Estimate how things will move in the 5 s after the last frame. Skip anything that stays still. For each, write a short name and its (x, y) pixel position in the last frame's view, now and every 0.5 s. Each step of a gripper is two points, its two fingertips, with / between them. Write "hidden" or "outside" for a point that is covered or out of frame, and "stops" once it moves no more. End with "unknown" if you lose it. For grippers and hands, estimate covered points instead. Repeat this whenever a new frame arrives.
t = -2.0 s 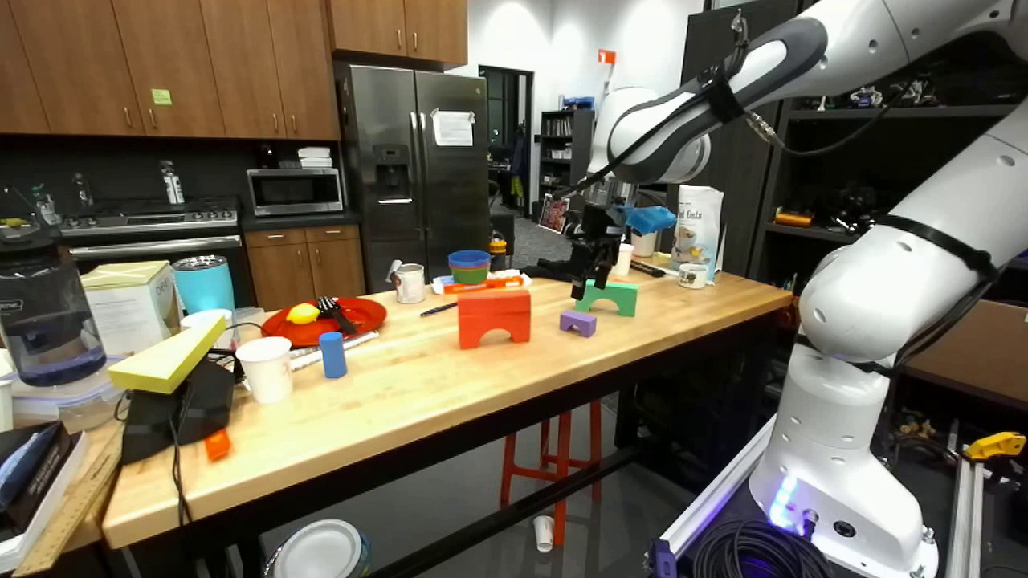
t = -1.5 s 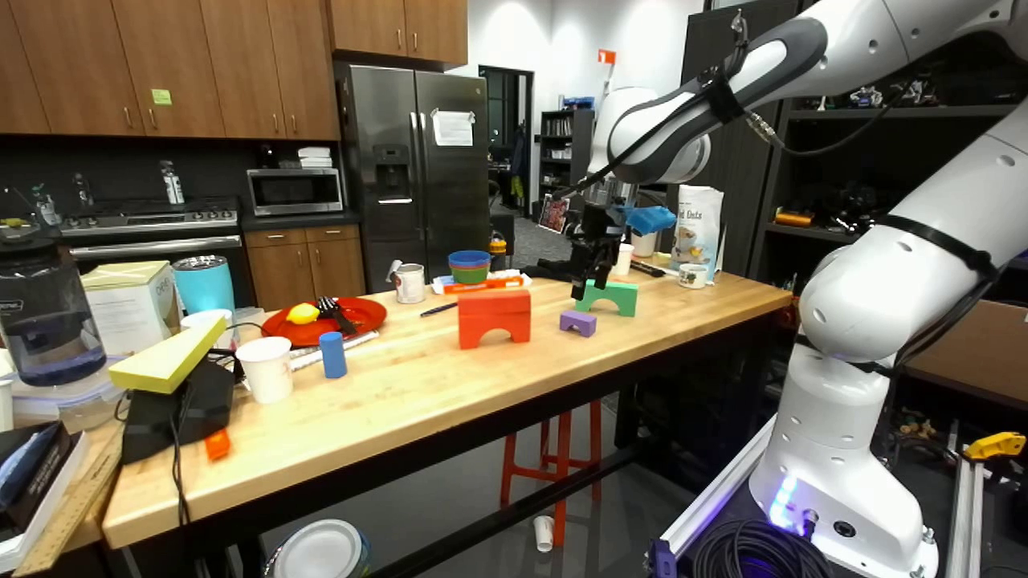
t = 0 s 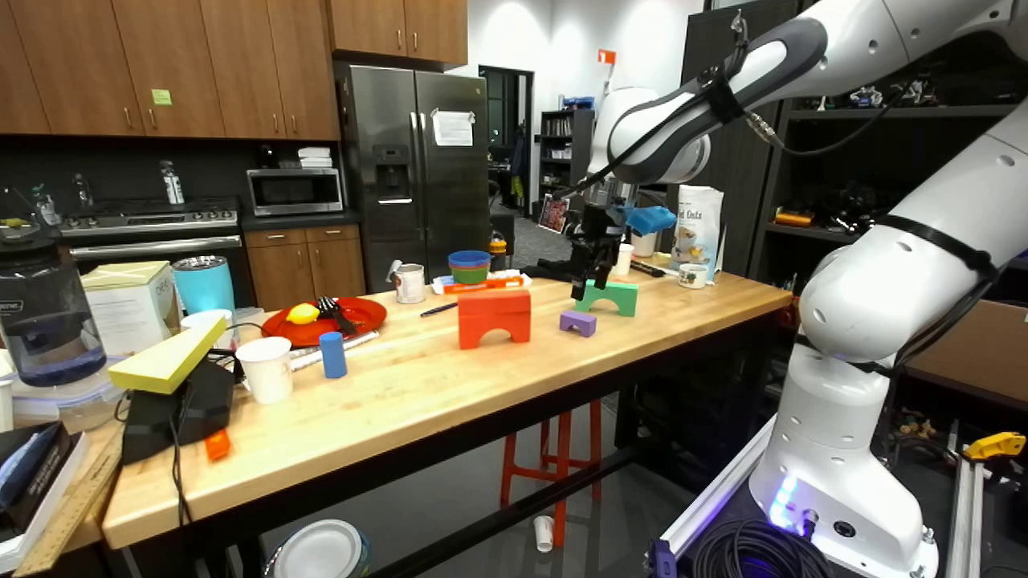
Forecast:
gripper: (597, 291)/(577, 302) (606, 299)/(582, 312) (612, 297)/(586, 310) (629, 303)/(594, 313) (630, 302)/(603, 310) (649, 311)/(637, 322) (653, 299)/(642, 316) (631, 293)/(619, 312) (615, 304)/(603, 324) (604, 305)/(589, 322) (595, 318)/(577, 333)

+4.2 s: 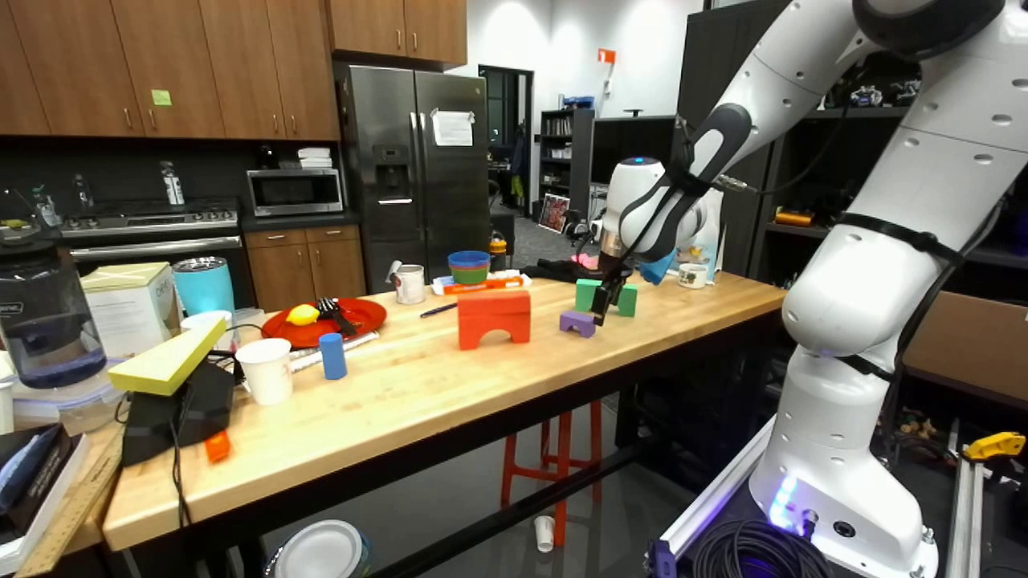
purple arch block: (578, 323) (578, 323) (578, 323) (579, 323) (581, 321) (591, 304) (593, 285) (601, 284) (617, 283) (635, 271) (646, 268)
gripper: (611, 306)/(598, 325) (601, 308)/(584, 324) (594, 324)/(577, 336) (593, 328)/(584, 334) (597, 325)/(589, 331) (608, 307)/(601, 315) (610, 285)/(603, 295) (616, 286)/(609, 295) (635, 284)/(627, 293) (654, 272)/(646, 280) (663, 269)/(660, 276)

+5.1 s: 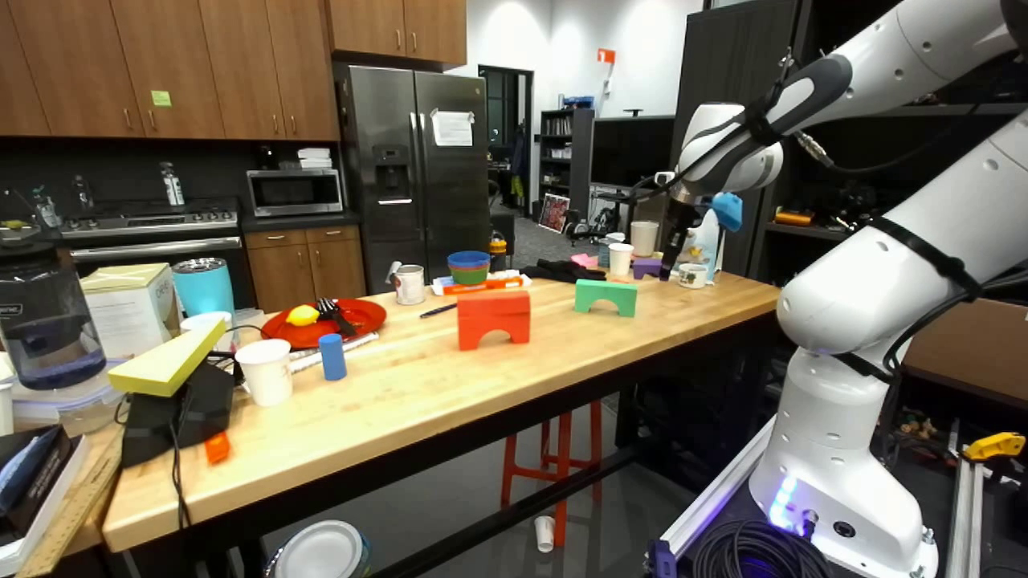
purple arch block: (649, 268) (663, 279) (665, 281) (666, 278) (667, 274) (672, 271) (672, 269) (668, 270) (668, 269) (665, 258) (656, 253)
gripper: (665, 271)/(663, 278) (677, 279)/(678, 287) (676, 281)/(679, 288) (678, 277)/(679, 285) (680, 272)/(681, 280) (686, 273)/(685, 280) (682, 272)/(683, 277) (681, 275)/(682, 279) (681, 276)/(682, 280) (680, 258)/(679, 263) (665, 256)/(667, 261)

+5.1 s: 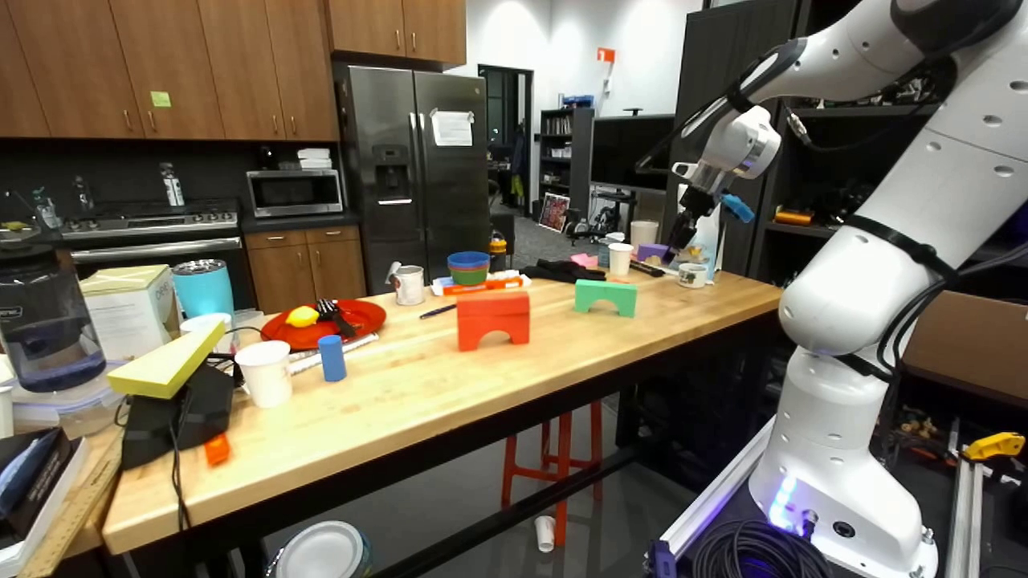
purple arch block: (654, 254) (648, 261) (642, 246) (629, 244) (625, 246) (621, 252) (618, 260) (617, 265) stops
gripper: (664, 257)/(666, 262) (661, 263)/(663, 267) (654, 249)/(656, 252) (640, 245)/(641, 247) (636, 250)/(636, 251) (636, 255)/(634, 256) (635, 262)/(633, 263) (637, 266)/(635, 267) stops

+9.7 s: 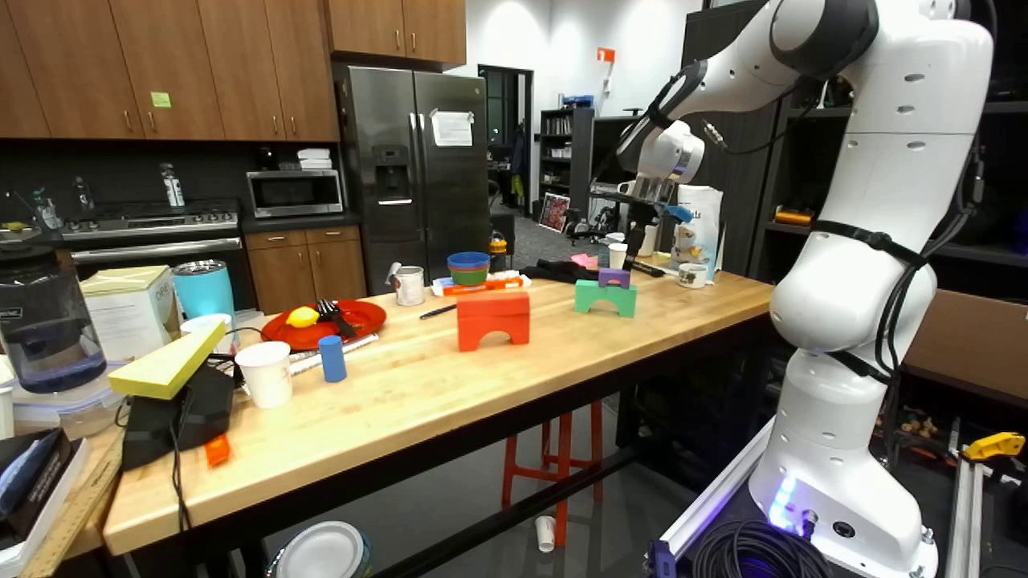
gripper: (627, 266)/(626, 271) (627, 255)/(626, 262) (631, 239)/(631, 247) (631, 246)/(630, 254) (633, 246)/(633, 256) (633, 232)/(639, 243) (628, 230)/(642, 241) (635, 231)/(659, 246) (629, 223)/(658, 241) (626, 222)/(656, 242) (620, 220)/(653, 239)

